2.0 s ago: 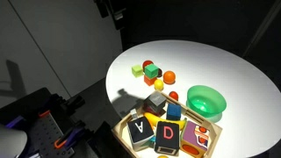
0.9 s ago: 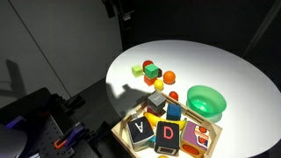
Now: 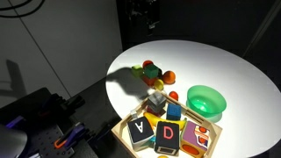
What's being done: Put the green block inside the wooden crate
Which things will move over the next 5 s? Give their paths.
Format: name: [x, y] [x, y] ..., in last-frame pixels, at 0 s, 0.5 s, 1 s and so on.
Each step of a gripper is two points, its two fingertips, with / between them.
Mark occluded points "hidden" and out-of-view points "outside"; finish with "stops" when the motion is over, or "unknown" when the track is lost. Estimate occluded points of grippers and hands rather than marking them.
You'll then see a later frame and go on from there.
gripper: [149, 36]/[135, 29] [152, 46]/[139, 39] [155, 57]/[142, 50] [157, 64]/[145, 57] [158, 63]/[146, 56] [158, 64]/[146, 57] [157, 68]/[145, 61] [158, 71]/[146, 64] [156, 74]/[146, 68] [154, 74]/[148, 70] [156, 71]/[150, 68]

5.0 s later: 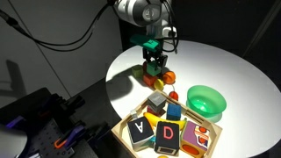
green block: [154, 68] [159, 71] [167, 77] [173, 85] [172, 93] [175, 99] [175, 103] [174, 108] [172, 112] stops
gray block: [156, 101] [156, 101] [156, 101] [156, 101] [156, 101] [157, 102] [158, 103] [156, 107] [155, 113] stops
gripper: [156, 71]/[150, 68] [162, 74]/[155, 69] [169, 81]/[162, 75] [176, 89]/[168, 83] [174, 98]/[166, 91] [178, 104]/[169, 97] [180, 109]/[171, 101] [177, 113]/[167, 105] [180, 115]/[162, 102] [178, 109]/[160, 97] [176, 99]/[159, 87]

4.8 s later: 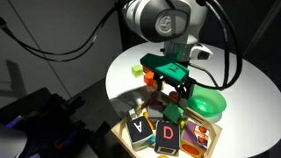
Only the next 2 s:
gripper: [178, 104]/[160, 92] [171, 91]/[154, 80] [157, 80]/[142, 70] [142, 75]/[127, 65] [132, 69]/[119, 59]

